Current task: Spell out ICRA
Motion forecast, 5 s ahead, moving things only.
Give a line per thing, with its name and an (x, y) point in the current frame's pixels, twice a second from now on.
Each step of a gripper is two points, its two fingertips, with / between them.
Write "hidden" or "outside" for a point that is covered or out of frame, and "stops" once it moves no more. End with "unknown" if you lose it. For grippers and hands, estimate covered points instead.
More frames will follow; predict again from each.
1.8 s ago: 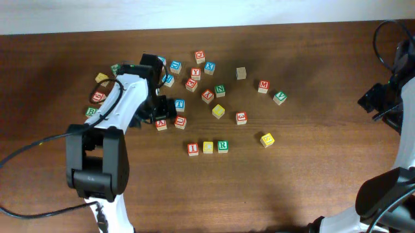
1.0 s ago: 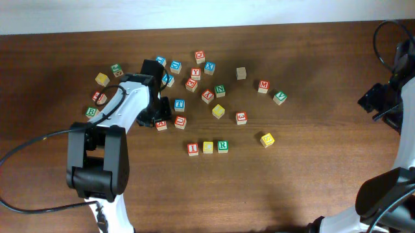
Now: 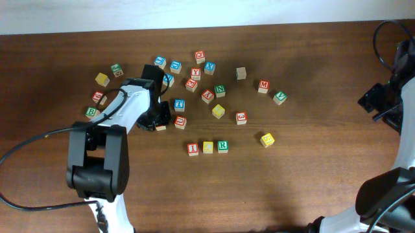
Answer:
wooden letter block with red A and green N: (160, 124) (160, 125) (160, 125) (160, 125) (160, 125) (160, 121) (161, 102) (165, 100) stops
robot's left gripper: (154, 125)/(164, 123) (154, 127)/(163, 125) (154, 123)/(162, 122) (153, 125)/(163, 123) (153, 126)/(163, 124) (154, 125)/(162, 123) (155, 102)/(162, 100) (155, 94)/(168, 91) (157, 100)/(169, 95) stops

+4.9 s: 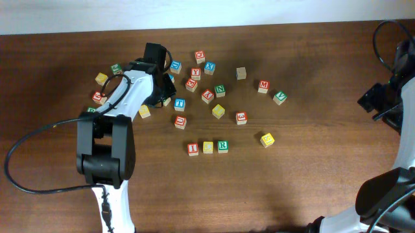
wooden letter block with red A and green N: (165, 100) (164, 101) (163, 102) (163, 102) (163, 102) (154, 111) (145, 120) (137, 132) (160, 141) (174, 146) (174, 145)
robot's left gripper: (158, 98)/(168, 93) (158, 98)/(168, 93) (160, 102)/(167, 98) (151, 99)/(160, 95) (155, 102)/(167, 98) (161, 104)/(167, 102) (151, 127)/(157, 125) (138, 136)/(144, 133) (167, 153)/(172, 147) (150, 152)/(152, 151) (169, 143)/(169, 143)

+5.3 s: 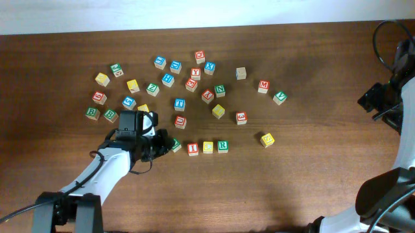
wooden letter block with red A and green N: (175, 145) (167, 146) (154, 144) (156, 142) (158, 141) (158, 140) (158, 140) (158, 140) (157, 139) (148, 138) (140, 147)
robot's left gripper: (171, 144)/(171, 144) (163, 144)/(163, 144) (150, 144)/(150, 144) (146, 155)/(146, 155) (149, 143)/(149, 143) (154, 140)/(154, 140) (153, 140)/(153, 140) (146, 137)/(146, 137) (151, 140)/(151, 140) (140, 138)/(140, 138) (125, 152)/(125, 152)

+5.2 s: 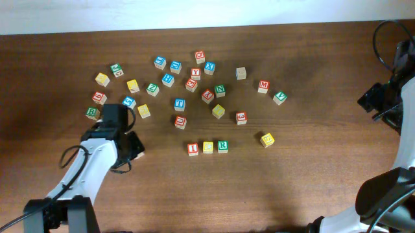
wooden letter block with red A and green N: (137, 153) (157, 150) (160, 150) hidden hidden (121, 149) (122, 149) (123, 149) hidden hidden hidden
robot's left gripper: (131, 155)/(131, 155) (147, 152)/(156, 149) (152, 153)/(165, 150) (133, 143)/(139, 142) (120, 143)/(138, 140) (96, 144)/(120, 131) (109, 151)/(131, 143) (119, 149)/(129, 147) (120, 146)/(126, 145) (122, 146)/(128, 146) (125, 145)/(134, 145)

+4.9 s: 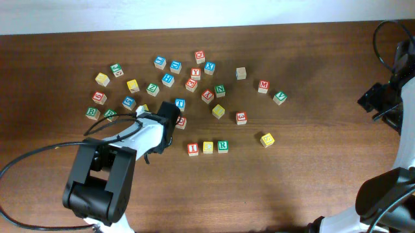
wooden letter block with red A and green N: hidden (123, 151) (123, 151) (123, 151) hidden hidden (123, 151) (130, 147) (137, 142) (141, 143) (150, 143)
robot's left gripper: (122, 144)/(131, 145) (121, 143)/(121, 143) (124, 150)/(124, 150) (125, 150)/(125, 150) (128, 149)/(128, 149) (133, 149)/(133, 149) (109, 154)/(131, 145) (137, 152)/(147, 146) (125, 136)/(141, 127) (119, 140)/(120, 140) (142, 144)/(142, 144)

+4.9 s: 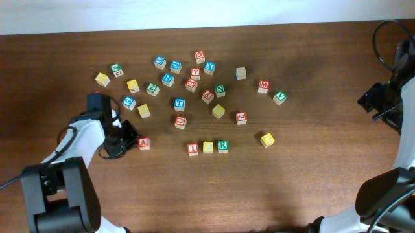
wooden letter block with red A and green N: (144, 143) (176, 142) (176, 142) (176, 142) (176, 142) (176, 142) hidden hidden hidden hidden hidden
robot's left gripper: (135, 144)/(135, 144) (168, 147)/(168, 147) (114, 153)/(137, 135) (99, 167)/(123, 142) stops
robot's right gripper: (370, 111)/(401, 135) (370, 111)/(401, 135) (358, 101)/(385, 126) (211, 109)/(239, 106) (160, 132)/(186, 119) (164, 138)/(182, 131) (168, 142)/(180, 137) (170, 144)/(181, 140) (172, 143)/(179, 140) (179, 140)/(185, 138) (254, 105)/(262, 104)

